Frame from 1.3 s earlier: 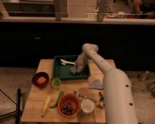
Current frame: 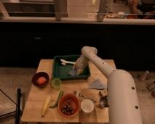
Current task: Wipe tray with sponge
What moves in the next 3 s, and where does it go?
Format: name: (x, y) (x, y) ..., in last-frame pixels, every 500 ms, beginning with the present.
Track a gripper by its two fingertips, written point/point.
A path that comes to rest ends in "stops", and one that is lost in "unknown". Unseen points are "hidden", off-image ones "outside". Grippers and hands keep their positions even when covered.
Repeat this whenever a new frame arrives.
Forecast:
blue sponge: (73, 73) (74, 71) (74, 71) (69, 71) (70, 71) (72, 71) (74, 70)
robot's right gripper: (76, 73)/(75, 72) (78, 71)/(78, 71) (77, 70)/(77, 69) (71, 71)/(70, 70) (74, 72)/(73, 72) (78, 72)/(77, 71) (77, 69)/(76, 68)

